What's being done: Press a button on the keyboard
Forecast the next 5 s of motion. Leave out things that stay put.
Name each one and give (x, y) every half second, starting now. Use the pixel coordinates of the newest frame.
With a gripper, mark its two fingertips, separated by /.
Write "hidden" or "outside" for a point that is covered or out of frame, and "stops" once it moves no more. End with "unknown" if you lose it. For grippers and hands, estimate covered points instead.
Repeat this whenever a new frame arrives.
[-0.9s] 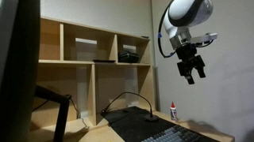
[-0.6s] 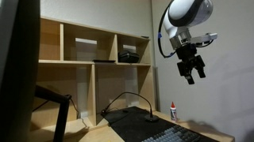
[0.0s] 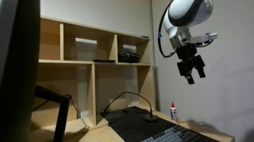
black two-finger gripper: (192, 83)/(202, 77) (188, 83)/(198, 77) (171, 80)/(175, 79) (160, 78)/(163, 78) (155, 80)/(157, 80) (170, 93)/(173, 93) (185, 109)/(188, 109) (188, 119)/(191, 119) (186, 124)/(188, 124) (184, 128)/(186, 128) (183, 131)/(185, 131)

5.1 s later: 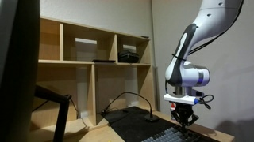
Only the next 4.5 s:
black two-finger gripper: (183, 132)/(185, 132) (183, 134)/(185, 134) (182, 134)/(184, 134) (181, 134)/(183, 134) (181, 136)/(183, 136) (180, 137)/(182, 137) (180, 137)/(182, 137) (180, 137)/(182, 137) (180, 137)/(182, 137) (181, 131)/(183, 131)

